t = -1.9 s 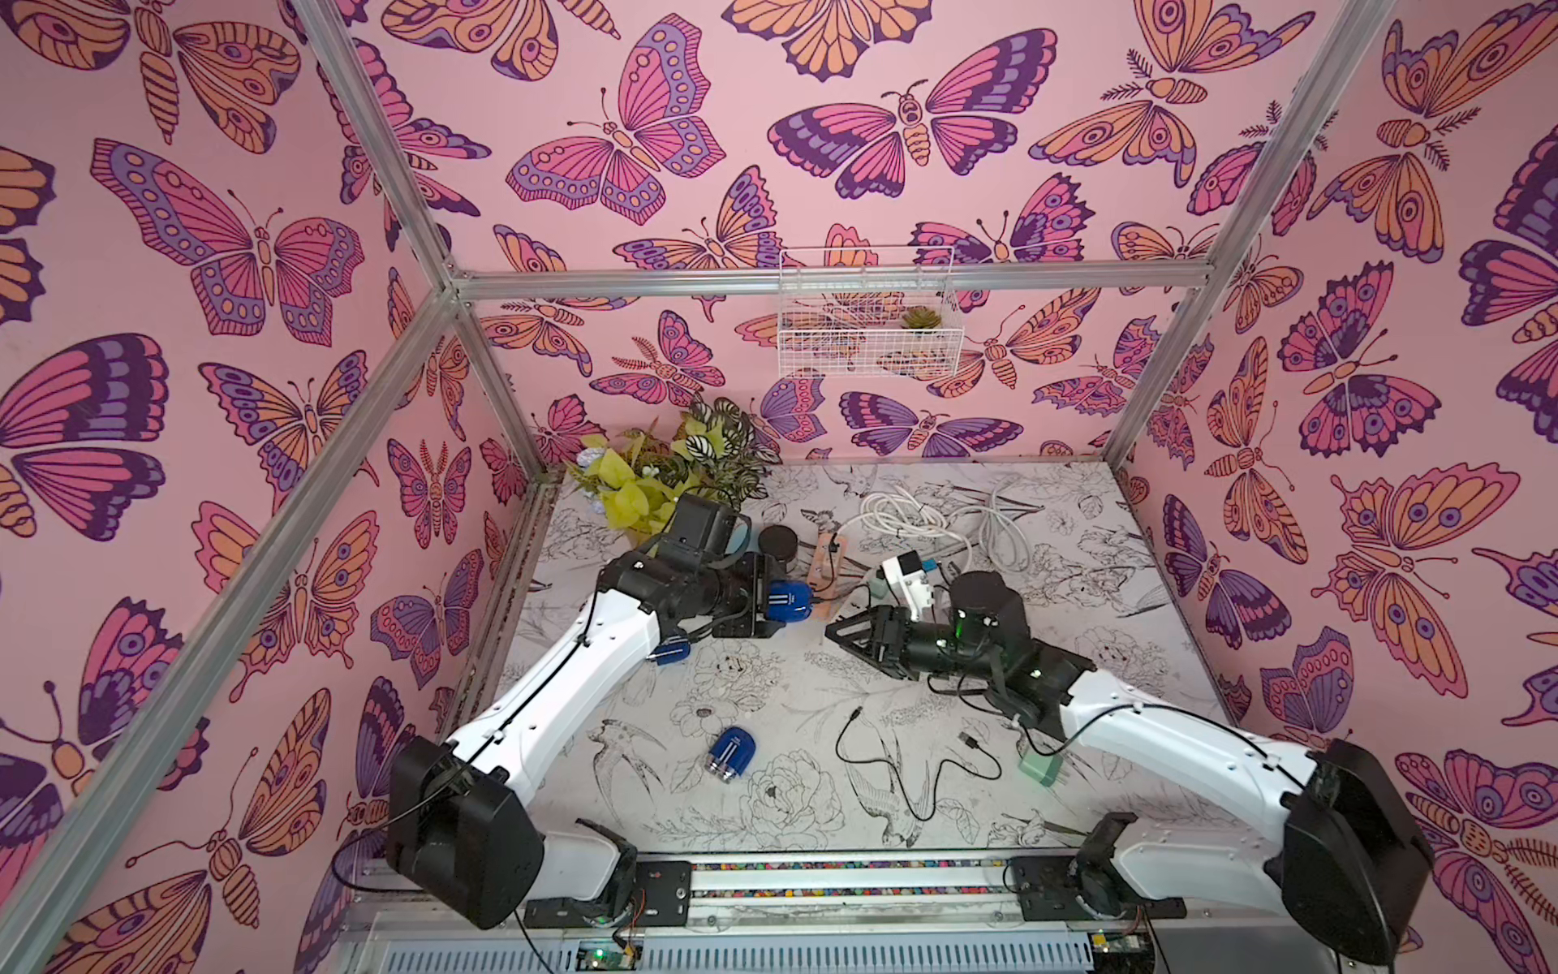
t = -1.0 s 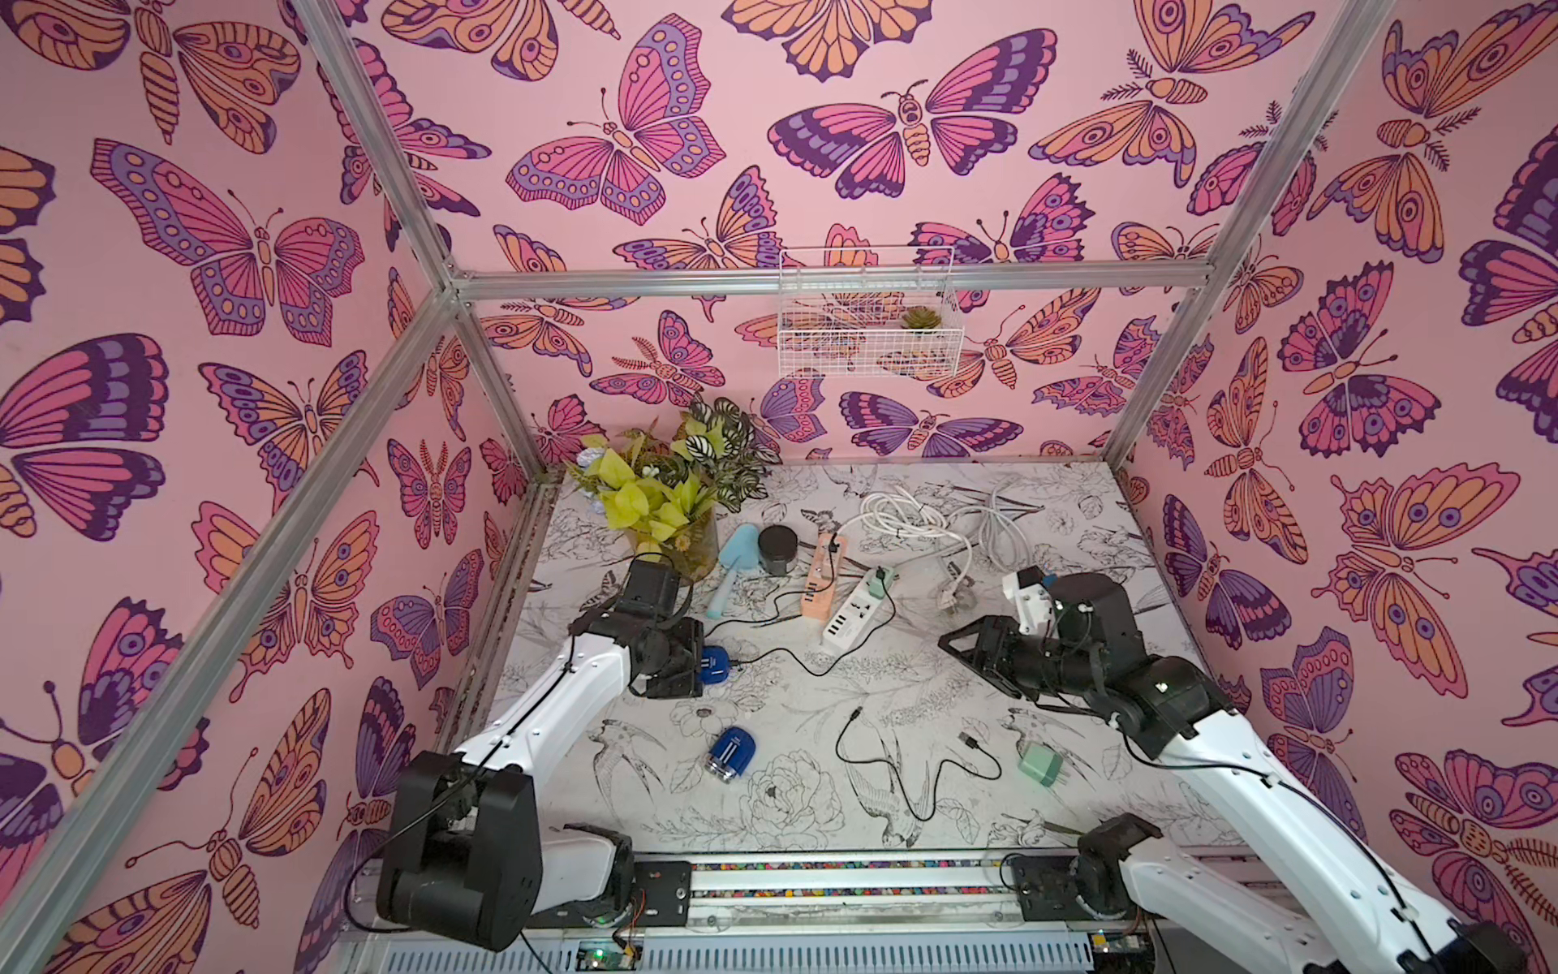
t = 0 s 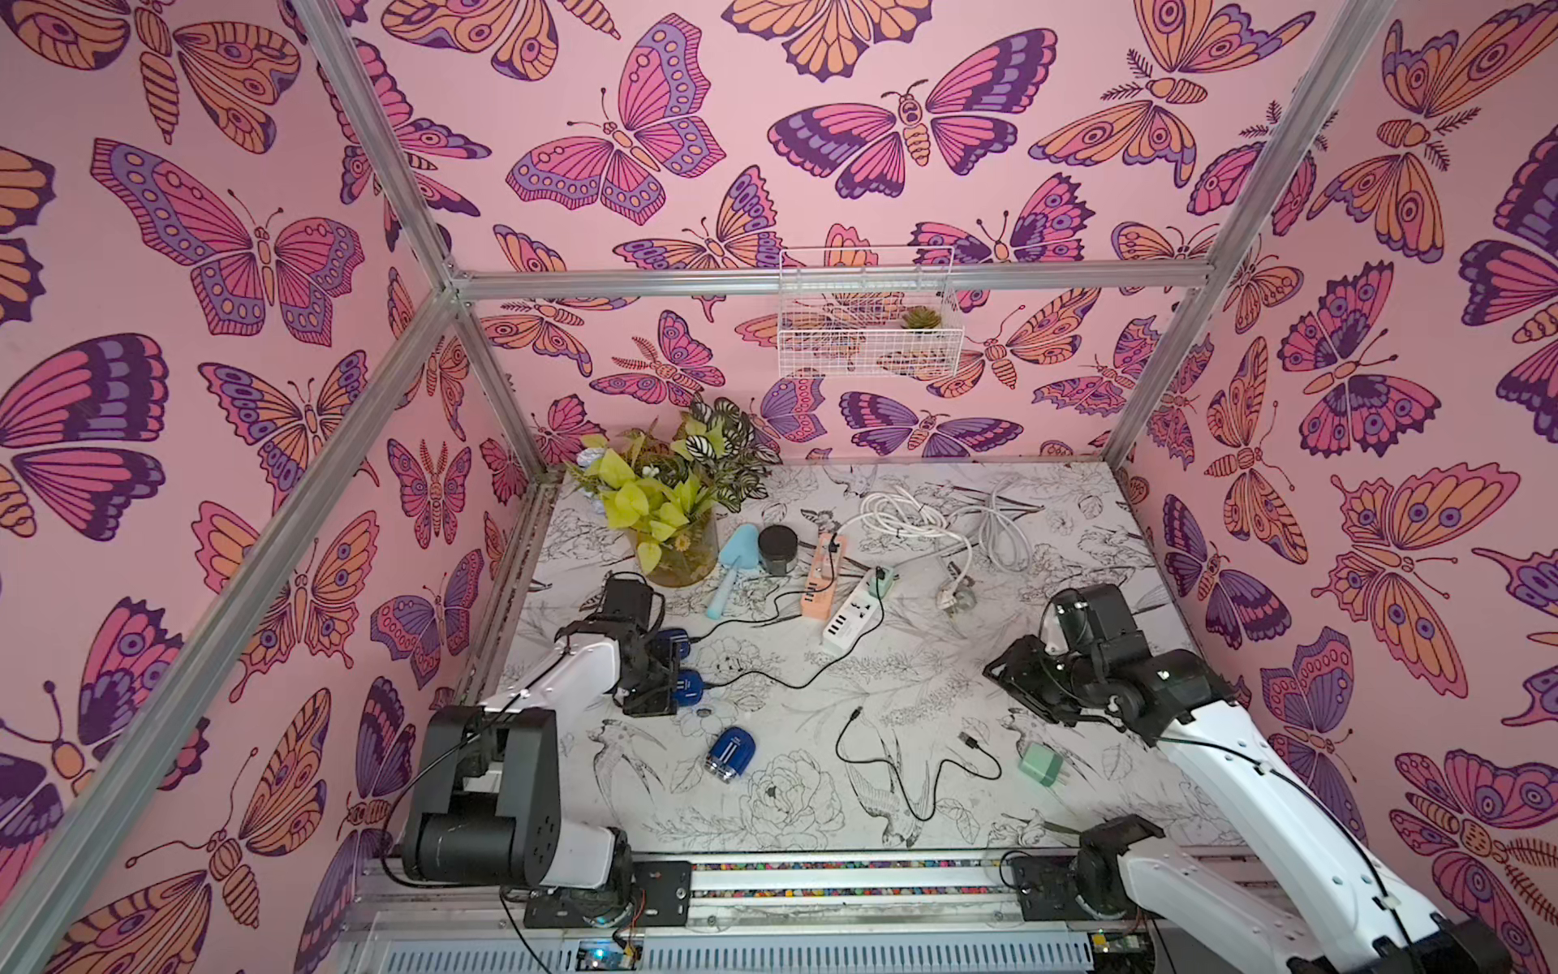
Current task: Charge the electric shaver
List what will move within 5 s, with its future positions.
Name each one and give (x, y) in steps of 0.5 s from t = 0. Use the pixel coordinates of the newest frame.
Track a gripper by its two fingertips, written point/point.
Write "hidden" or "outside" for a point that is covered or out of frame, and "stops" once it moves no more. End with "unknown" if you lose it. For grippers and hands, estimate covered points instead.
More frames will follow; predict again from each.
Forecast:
black USB cable: (915, 765) (915, 765) (915, 765) (915, 765) (915, 765) (904, 760) (882, 725) (872, 700) (867, 691) (857, 684) (845, 673)
robot's left gripper: (673, 708)/(675, 674) (668, 710)/(671, 673) (668, 728)/(677, 668) (677, 717)/(702, 653) (678, 719)/(718, 664) (697, 703)/(736, 662) (781, 667)/(811, 653) (892, 665)/(932, 687) (916, 640)/(958, 671) (931, 647)/(952, 662) (945, 643)/(946, 644)
robot's right gripper: (985, 670)/(1007, 688) (1026, 710)/(1049, 733) (1011, 720)/(1029, 751) (973, 731)/(1002, 741) (960, 740)/(984, 740) (965, 741)/(974, 741) (958, 685)/(966, 687) (953, 647)/(960, 653) (949, 646)/(955, 652) (947, 639)/(952, 646) (945, 628)/(953, 639)

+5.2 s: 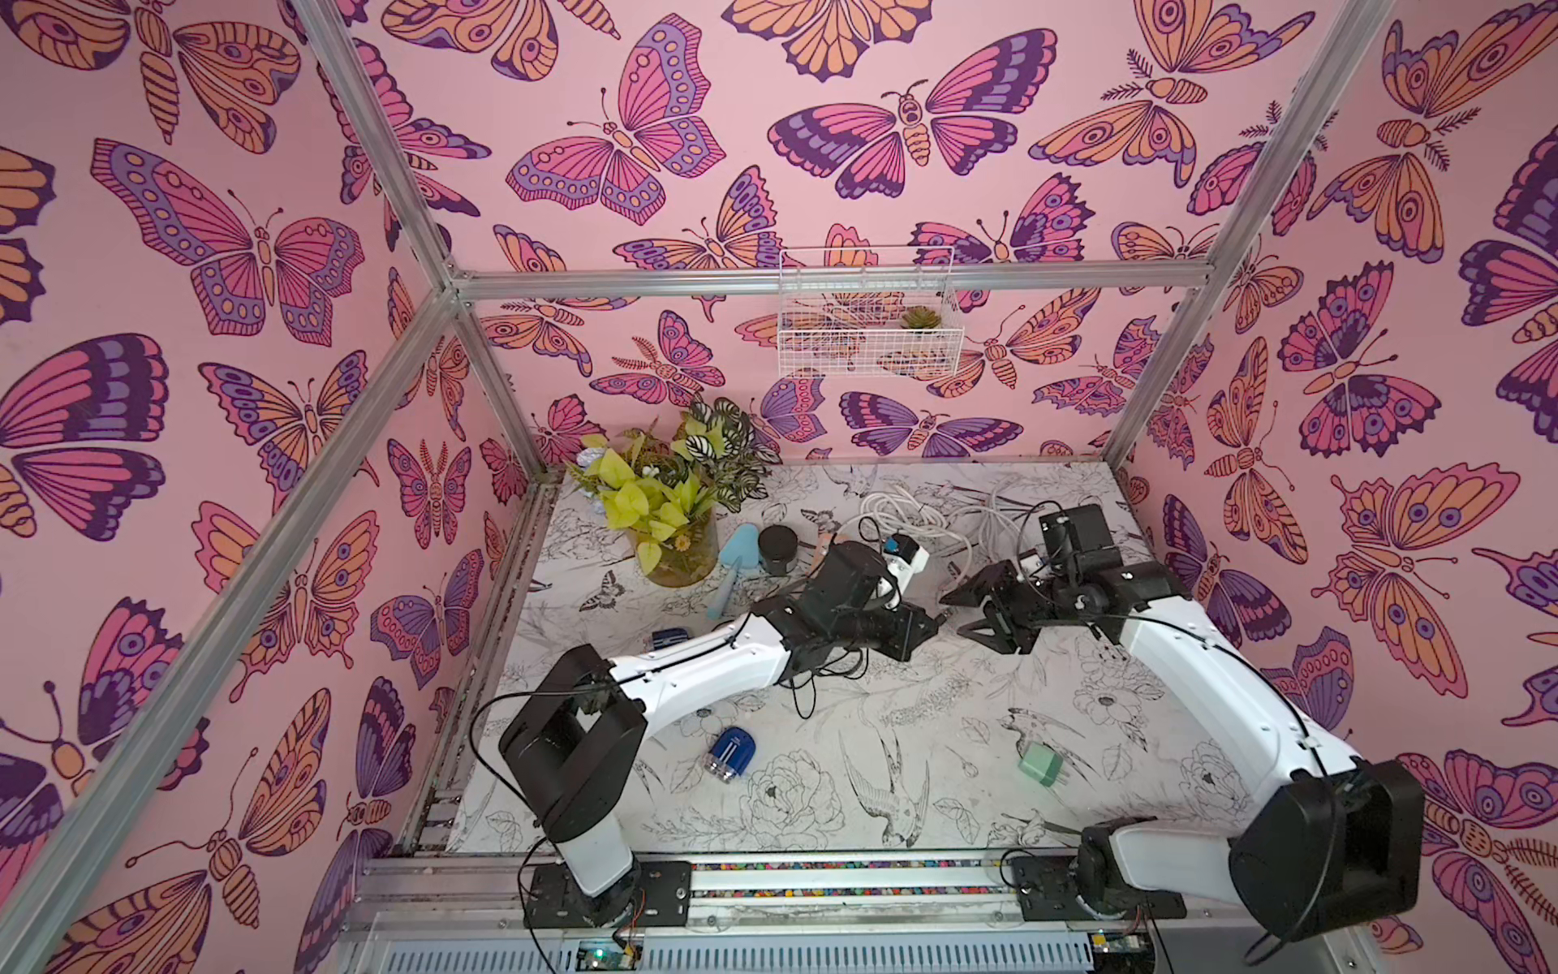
black USB cable: (840, 667) (840, 655) (837, 653) (837, 653) (837, 653) (837, 651) (845, 640) stops
robot's left gripper: (937, 628)/(938, 629) (922, 604)/(922, 604) (914, 604)/(915, 604) (914, 606)/(915, 605) (912, 609)/(913, 609) (897, 607)/(910, 601) (886, 583)/(907, 567) (908, 577)/(922, 549) (918, 569)/(928, 548) (910, 587)/(923, 557) (925, 584)/(931, 558)
robot's right gripper: (942, 600)/(958, 629) (945, 573)/(948, 604) (936, 578)/(937, 597) (923, 590)/(924, 601) (923, 592)/(923, 597) (924, 598)/(924, 600) (945, 563)/(945, 565) (932, 556)/(932, 558) stops

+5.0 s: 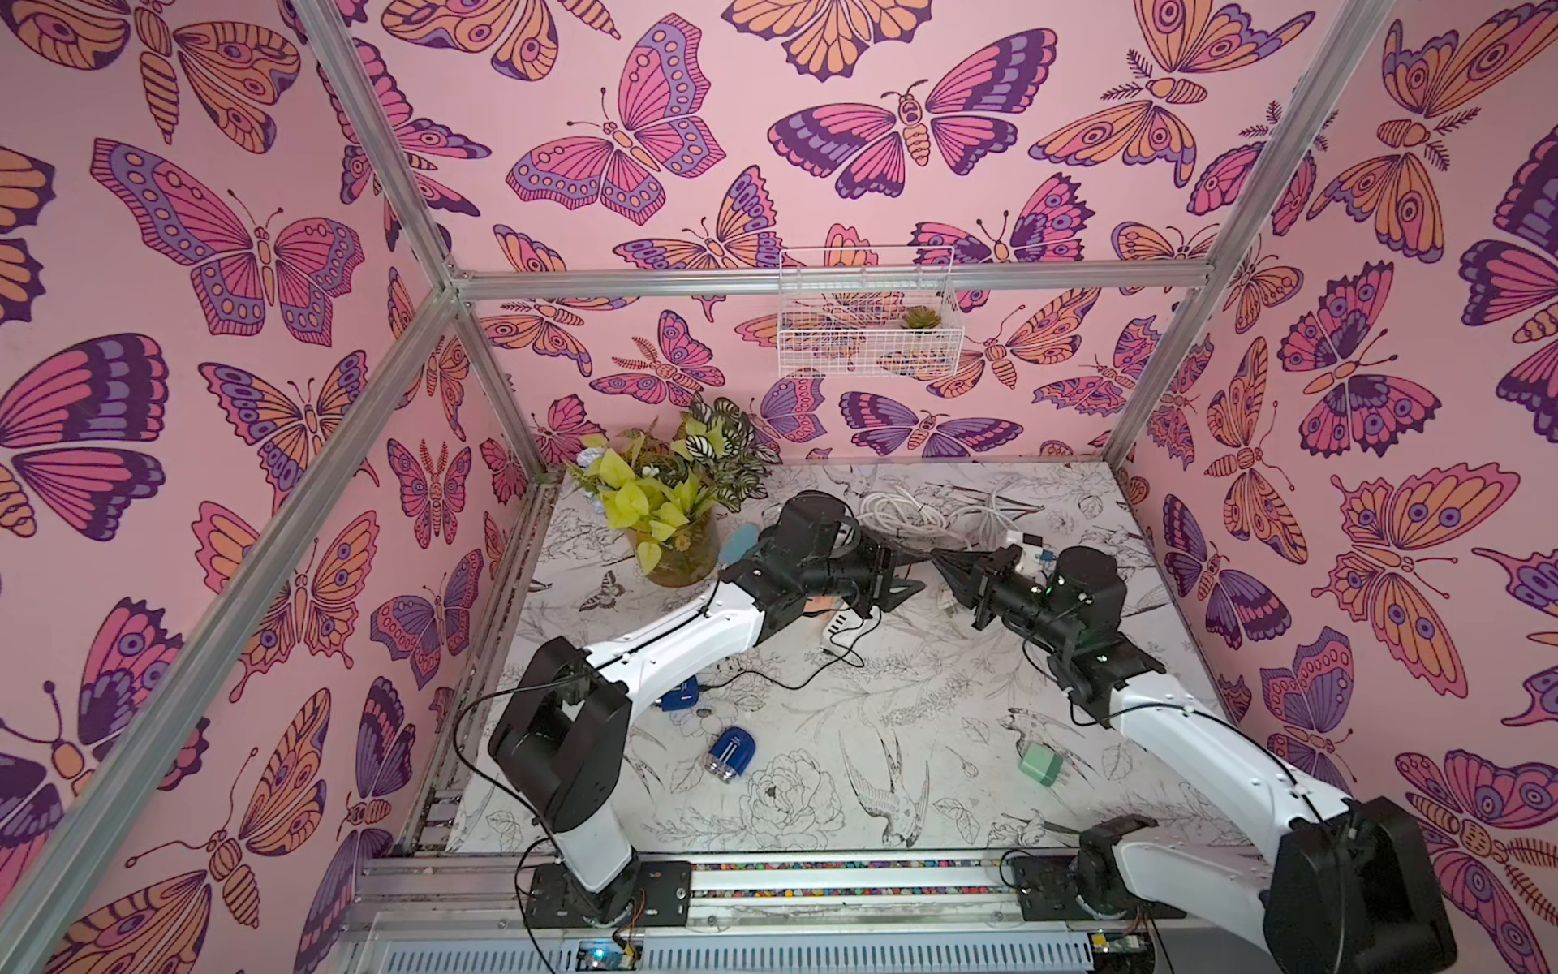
black USB cable: (845, 636) (845, 636) (845, 634) (843, 636) (826, 640) (805, 640) stops
green charger adapter: (1039, 762) (1039, 762) (1039, 762) (1039, 762) (1039, 762) (1039, 762) (1039, 762) (1038, 754) (1037, 745) (1033, 707) (995, 635)
robot's left gripper: (925, 584)/(931, 558) (926, 563)/(927, 556) (925, 564)/(928, 555) (927, 569)/(928, 566) (889, 577)/(889, 574) (835, 582)/(836, 580) stops
robot's right gripper: (932, 552)/(932, 555) (935, 556)/(934, 558) (935, 558)/(934, 560) (937, 568)/(936, 570) (973, 583)/(978, 618) (1028, 717)/(1039, 764) (1038, 734)/(1040, 786) (1040, 722)/(1041, 770) (1037, 725)/(1044, 764) (1027, 727)/(1032, 751) (995, 600)/(998, 628)

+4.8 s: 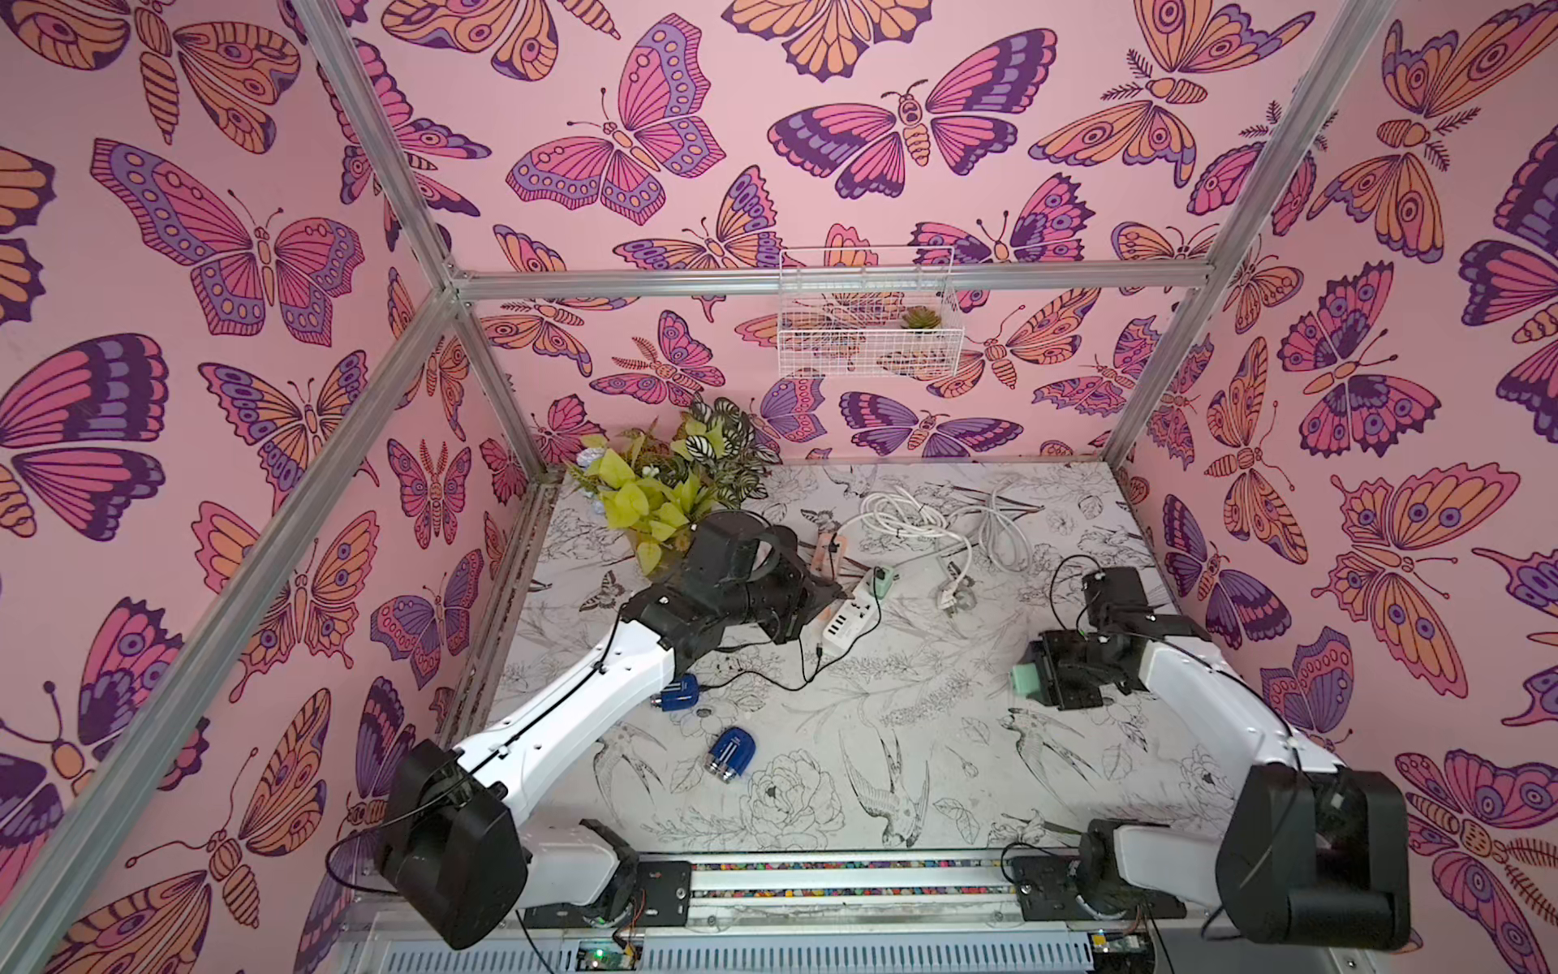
black USB cable: (801, 640) (801, 633) (808, 614) stops
green charger adapter: (1030, 679) (942, 567) (903, 528) (884, 521) (877, 521) (872, 524) (869, 528) stops
robot's left gripper: (838, 591)/(839, 588) (834, 569)/(835, 566) (854, 530)/(855, 528) (851, 520)/(853, 518) (846, 529)/(847, 527) stops
robot's right gripper: (1021, 668)/(1028, 696) (939, 549)/(939, 574) (903, 510)/(895, 535) (887, 504)/(875, 526) (877, 505)/(864, 527) (877, 505)/(865, 527) (874, 511)/(862, 533) (870, 514)/(859, 536) stops

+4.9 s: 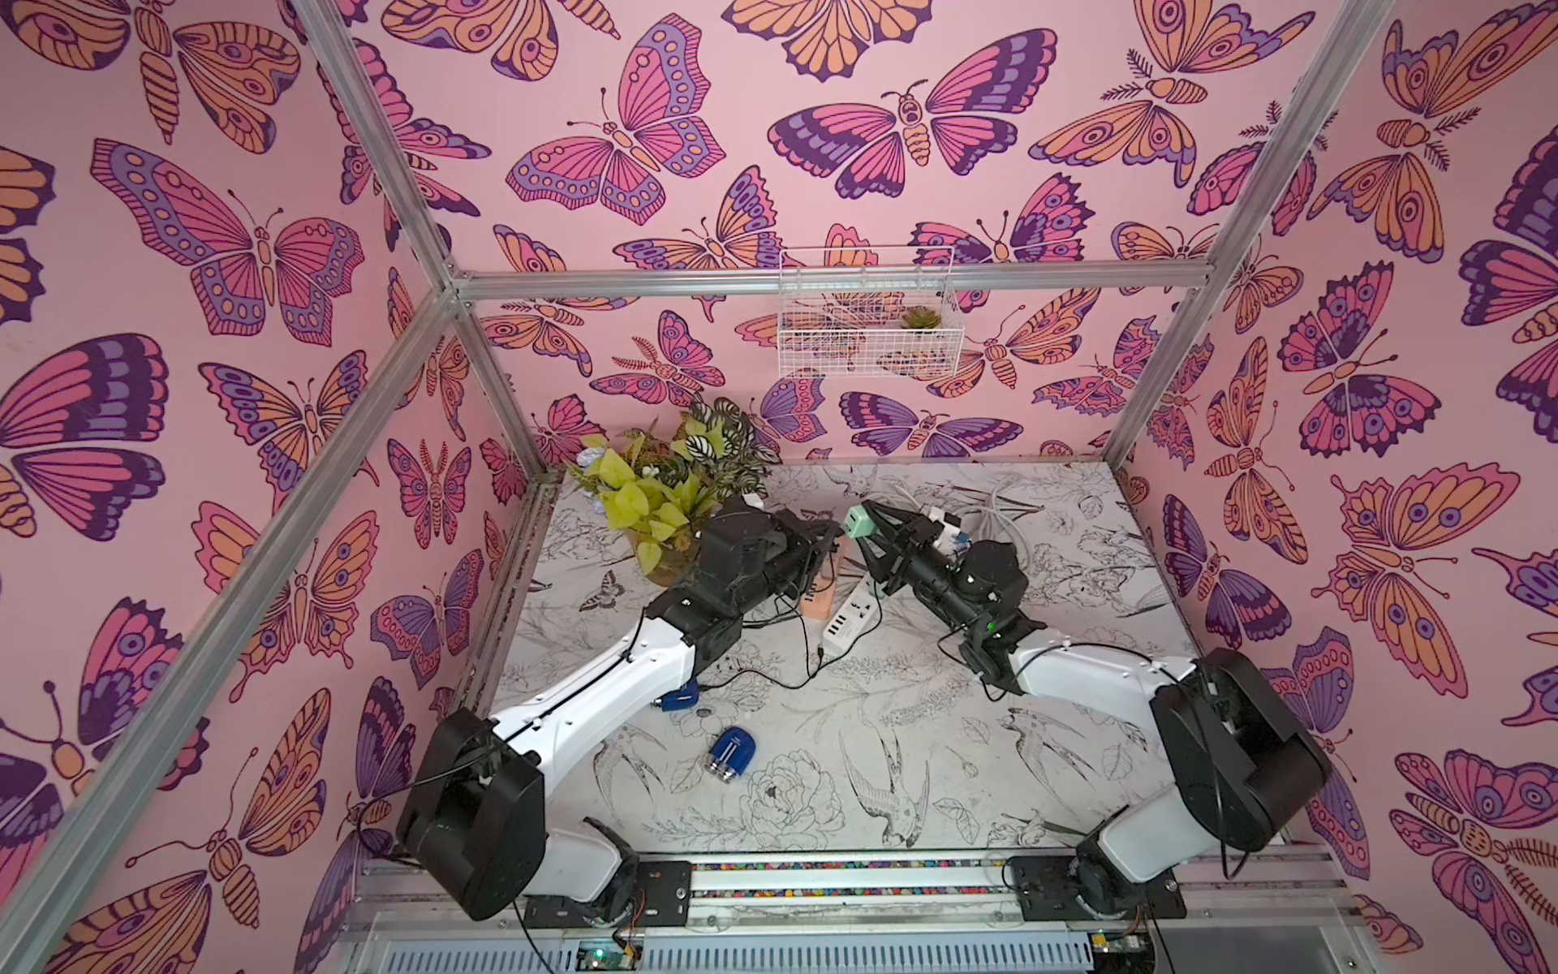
green charger adapter: (859, 521) (857, 528) (854, 526) (857, 526) (855, 517) (859, 512) (855, 503) (858, 500) (863, 507) (877, 529) (894, 555)
robot's left gripper: (836, 529)/(837, 527) (834, 535)/(835, 533) (833, 533)/(834, 530) (835, 532)/(836, 529) (834, 525)/(835, 523) (836, 519)/(837, 516) (837, 512)/(837, 510) (840, 508)/(841, 506) (848, 512)/(849, 510) (831, 567)/(852, 536) (827, 579)/(847, 570)
robot's right gripper: (862, 505)/(852, 526) (856, 510)/(848, 533) (853, 508)/(847, 532) (856, 508)/(849, 531) (854, 499)/(849, 522) (857, 494)/(850, 517) (854, 486)/(849, 509) (856, 483)/(849, 506) (861, 488)/(856, 511) (885, 504)/(882, 530) (895, 541)/(896, 569)

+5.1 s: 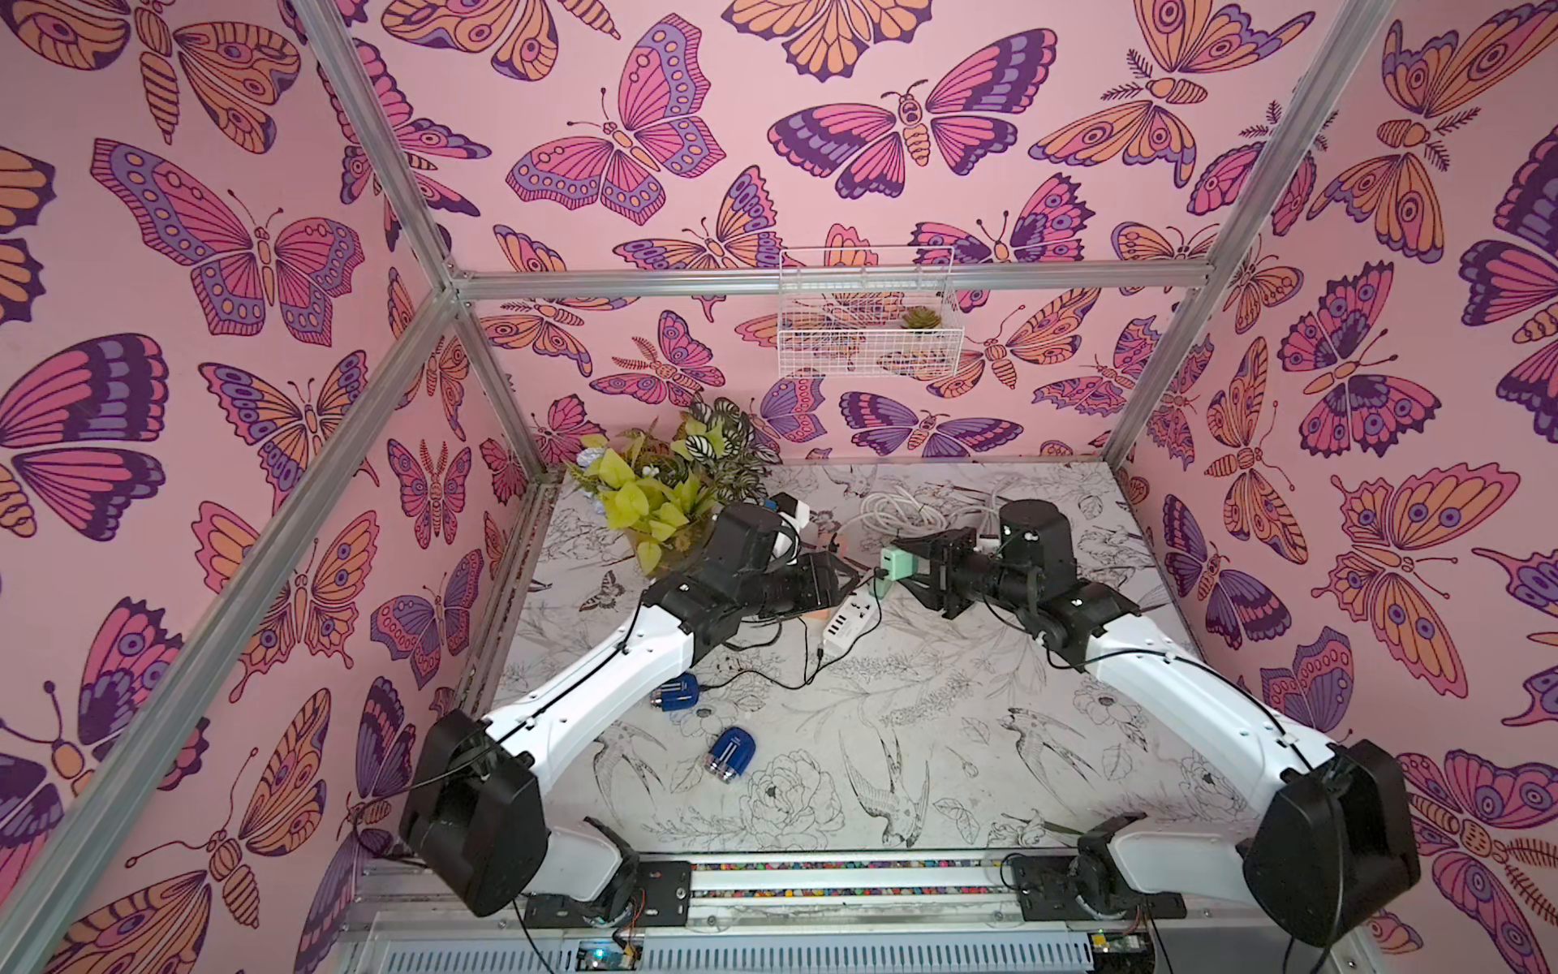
green charger adapter: (898, 562) (898, 568) (898, 572) (898, 573) (901, 579) (906, 577) (902, 576) (850, 568) (855, 585) (864, 599) (864, 604)
robot's left gripper: (831, 584)/(859, 578) (837, 574)/(876, 578) (840, 566)/(874, 567) (859, 582)/(888, 583) (874, 582)/(894, 584) (884, 582)/(898, 584) (880, 580)/(894, 582) (836, 570)/(851, 572) (840, 588)/(855, 592) (853, 599)/(866, 605) (857, 599)/(870, 606)
robot's right gripper: (894, 544)/(894, 572) (892, 549)/(892, 578) (892, 553)/(892, 582) (891, 553)/(891, 582) (888, 561)/(887, 590) (890, 560)/(887, 590) (889, 557)/(886, 596) (907, 532)/(929, 571) (919, 614)/(951, 628) (935, 615)/(968, 628) (940, 616)/(972, 630)

